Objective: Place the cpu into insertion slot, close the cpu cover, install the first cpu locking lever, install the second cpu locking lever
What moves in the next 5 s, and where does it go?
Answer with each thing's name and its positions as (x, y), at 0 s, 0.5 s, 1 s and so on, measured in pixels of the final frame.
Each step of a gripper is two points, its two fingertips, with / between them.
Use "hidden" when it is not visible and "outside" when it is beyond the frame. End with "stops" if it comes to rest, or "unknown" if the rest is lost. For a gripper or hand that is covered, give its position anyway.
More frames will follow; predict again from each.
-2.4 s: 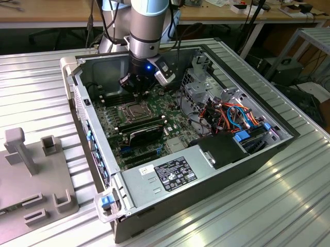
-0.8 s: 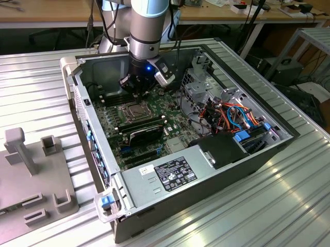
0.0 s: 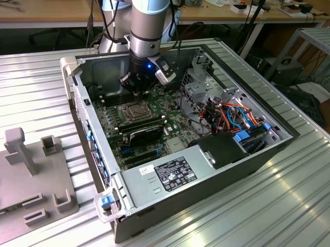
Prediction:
gripper: (139, 98)/(139, 98) (139, 97)/(139, 97) (139, 97)/(139, 97) (139, 97)/(139, 97) (140, 98)/(139, 98) (140, 99)/(140, 99) (141, 98)/(140, 98) (142, 97)/(142, 97) (144, 99)/(143, 99) (145, 102)/(145, 102) (147, 104)/(146, 104)

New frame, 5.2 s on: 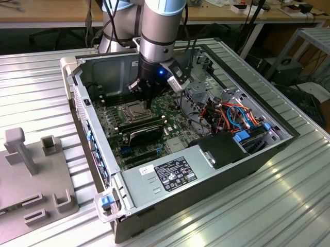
gripper: (147, 105)/(147, 105) (149, 107)/(149, 107) (151, 110)/(151, 110) (147, 111)/(147, 111) (141, 113)/(141, 113) (138, 115)/(137, 115) (136, 116)/(135, 116) (133, 117)/(133, 117) stops

